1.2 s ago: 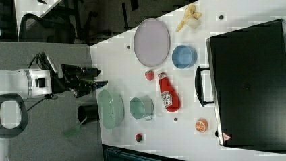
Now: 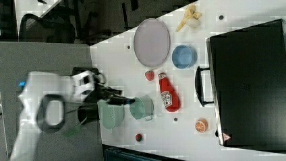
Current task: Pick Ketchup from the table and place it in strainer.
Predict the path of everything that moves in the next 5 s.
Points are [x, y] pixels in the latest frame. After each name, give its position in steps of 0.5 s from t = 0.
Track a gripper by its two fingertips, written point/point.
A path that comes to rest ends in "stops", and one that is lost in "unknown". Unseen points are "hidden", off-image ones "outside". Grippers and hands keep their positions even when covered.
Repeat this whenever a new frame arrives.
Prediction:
red ketchup bottle: [169, 93] [169, 93] [169, 93] [168, 93] [164, 89] [147, 86] [113, 90] [89, 101] [93, 106] [104, 110] [110, 112]
black robot gripper: [135, 101]/[122, 93] [152, 96]/[144, 93] [164, 95]/[156, 93] [173, 95]/[164, 93] [171, 93]/[160, 92] [156, 92]/[143, 91] [123, 95]/[110, 95] [99, 106]/[86, 106] [96, 111]/[85, 109] [98, 115]/[89, 110] [102, 114]/[94, 104]

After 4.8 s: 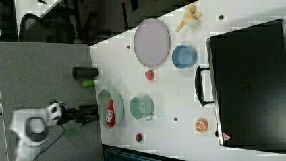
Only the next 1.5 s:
black robot gripper: [99, 117]/[92, 111] [105, 110]/[97, 94] [109, 107]/[100, 85] [109, 110]/[101, 90]

